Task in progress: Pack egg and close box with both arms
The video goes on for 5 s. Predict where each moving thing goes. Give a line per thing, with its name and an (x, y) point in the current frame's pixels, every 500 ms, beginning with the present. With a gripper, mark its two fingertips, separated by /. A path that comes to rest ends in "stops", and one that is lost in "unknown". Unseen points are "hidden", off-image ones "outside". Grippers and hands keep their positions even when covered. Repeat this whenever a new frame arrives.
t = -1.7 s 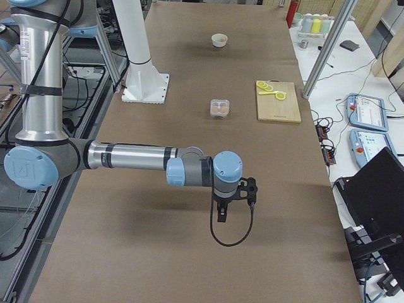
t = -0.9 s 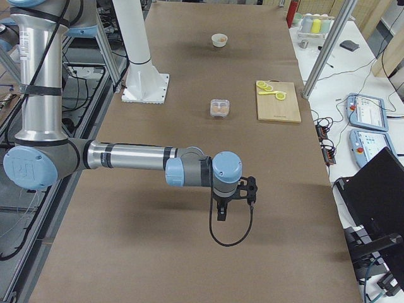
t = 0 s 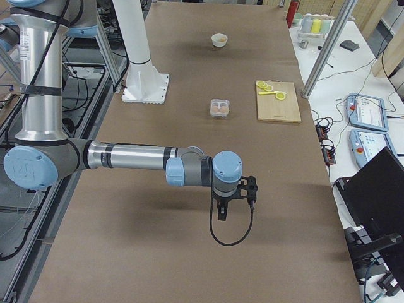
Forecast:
robot's left gripper: outside outside outside outside outside/(236, 4) (233, 10)/(233, 15) (227, 22)/(228, 27) (225, 27)/(225, 33) (223, 32)/(223, 37) (221, 34)/(221, 40) (221, 36)/(221, 41)

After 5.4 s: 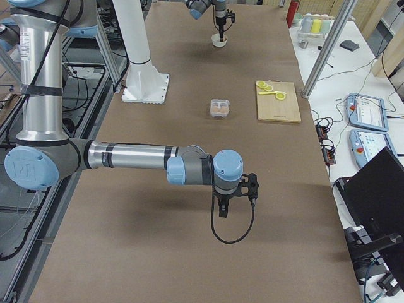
brown egg: (222, 40) (222, 40) (222, 40) (222, 39) (221, 37) (220, 34) (231, 46) (230, 66) (224, 88) (221, 96) (221, 100)
robot's left gripper: (222, 37)/(221, 42) (222, 38)/(222, 43) (222, 38)/(222, 43) (222, 38)/(222, 42) (218, 34)/(218, 38) (219, 31)/(219, 35) (231, 44)/(233, 45) (227, 70)/(230, 71) (221, 90)/(224, 91) (217, 98)/(220, 100) (215, 100)/(218, 102)
robot's right gripper: (223, 189)/(223, 211) (224, 188)/(223, 211) (224, 188)/(223, 210) (224, 188)/(224, 210) (224, 188)/(224, 210) (226, 187)/(225, 209) (228, 186)/(228, 208) (230, 183)/(230, 206) (230, 176)/(230, 199) (230, 174)/(230, 197) (230, 171)/(230, 194)

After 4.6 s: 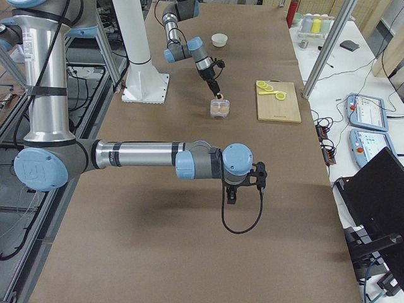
robot's left gripper: (217, 98)/(219, 100) (215, 100)/(218, 102) (212, 91)/(216, 93) (214, 86)/(217, 88) (225, 64)/(229, 67) (235, 38)/(240, 40) (239, 29)/(244, 31) (239, 28)/(243, 30) (238, 27)/(243, 29) (238, 27)/(243, 29) (237, 22)/(241, 27)
robot's right gripper: (230, 174)/(230, 196) (230, 171)/(230, 194) (231, 168)/(231, 191) (233, 164)/(233, 187) (233, 149)/(231, 170) (229, 139)/(228, 153) (222, 123)/(222, 123) (216, 115)/(216, 115) (220, 97)/(220, 97) (227, 79)/(226, 84) (246, 89)/(243, 105)

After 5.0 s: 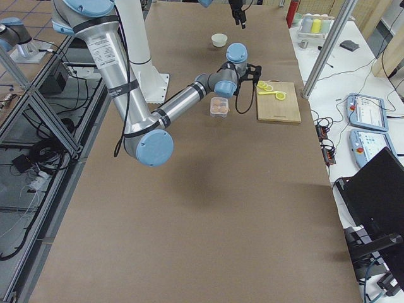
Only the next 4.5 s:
robot's left gripper: (237, 22)/(241, 27) (234, 5)/(234, 11) (231, 3)/(232, 9) (227, 1)/(229, 7) outside stops
robot's right gripper: (246, 89)/(243, 105) (244, 128)/(247, 144) (244, 170)/(248, 192) (239, 186)/(242, 210) (233, 192)/(234, 216) (231, 195)/(231, 219) (235, 194)/(235, 218) (237, 193)/(237, 217) stops

